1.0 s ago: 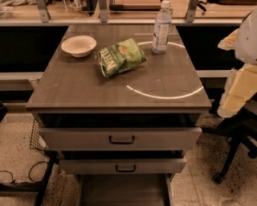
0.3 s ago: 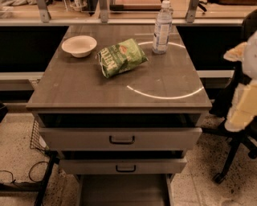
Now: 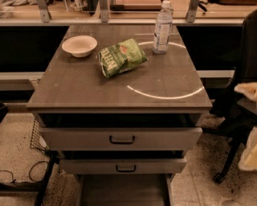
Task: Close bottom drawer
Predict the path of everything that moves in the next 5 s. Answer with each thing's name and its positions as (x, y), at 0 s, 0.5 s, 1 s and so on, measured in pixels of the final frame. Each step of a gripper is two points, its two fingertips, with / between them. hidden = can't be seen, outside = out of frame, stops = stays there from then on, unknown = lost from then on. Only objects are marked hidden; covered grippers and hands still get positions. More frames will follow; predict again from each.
white robot gripper with yellow fingers: (235, 89)/(241, 167) (228, 125)/(237, 195) (209, 165)/(215, 200) (205, 186)/(207, 200) (201, 189)/(203, 200) (198, 192)/(199, 202) outside outside outside outside outside

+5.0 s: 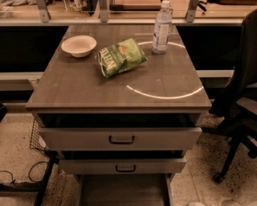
gray bottom drawer with black handle: (124, 196) (124, 196) (124, 196) (124, 196) (124, 195) (124, 194) (124, 193) (124, 191) (124, 188) (124, 185) (124, 183)
white robot gripper with yellow fingers: outside outside outside outside outside outside outside outside (134, 201)/(135, 204) (131, 196)/(132, 200) (128, 191)/(129, 195)

